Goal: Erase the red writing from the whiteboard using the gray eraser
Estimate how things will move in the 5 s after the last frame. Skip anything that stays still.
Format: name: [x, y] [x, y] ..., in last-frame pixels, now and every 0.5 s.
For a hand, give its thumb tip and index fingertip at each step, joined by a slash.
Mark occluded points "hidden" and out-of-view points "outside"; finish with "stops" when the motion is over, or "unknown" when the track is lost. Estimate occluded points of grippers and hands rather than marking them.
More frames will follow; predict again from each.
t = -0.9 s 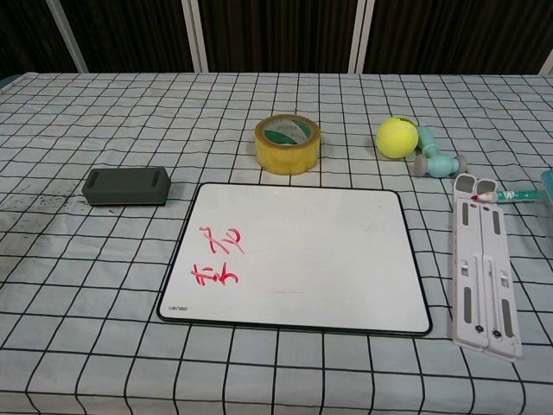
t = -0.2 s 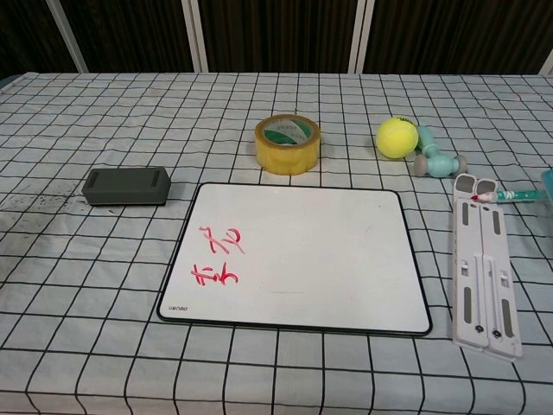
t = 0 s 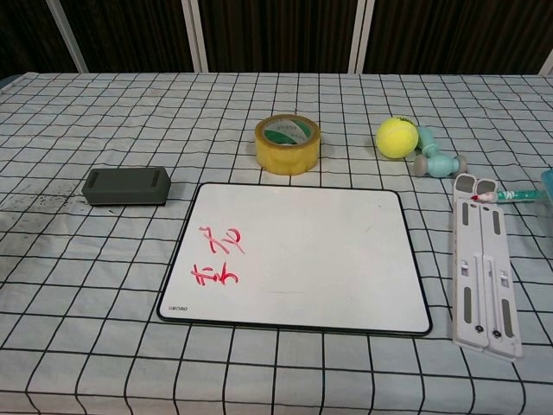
gray eraser: [127, 186] [127, 186] [127, 186] [127, 186] [127, 186] [127, 186] [127, 185] [129, 184] [135, 169] [197, 160] [244, 204]
left robot hand: outside outside [3, 169]/[43, 84] [59, 192]/[91, 130] [89, 203]/[116, 159] [103, 205]/[122, 168] [106, 202]/[121, 169] [108, 199]/[122, 167] [111, 186]/[128, 153] [169, 176]/[192, 141] [213, 215]/[236, 182]

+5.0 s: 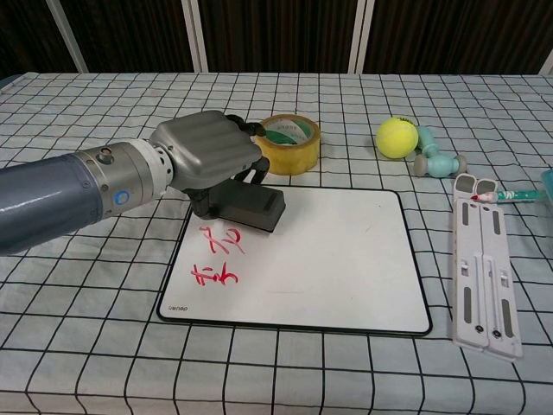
gray eraser: [244, 204] [243, 211] [222, 233] [219, 258] [232, 269] [231, 232] [180, 177] [127, 173] [108, 183] [110, 188] [110, 188]
left robot hand: [213, 215]/[236, 182] [213, 223]/[237, 189] [189, 245]/[218, 209] [182, 268]/[216, 233] [196, 277]/[230, 243] [201, 244]/[229, 208] [153, 192]/[178, 155] [102, 188]/[126, 154] [78, 202]/[132, 152] [68, 192]/[143, 122] outside

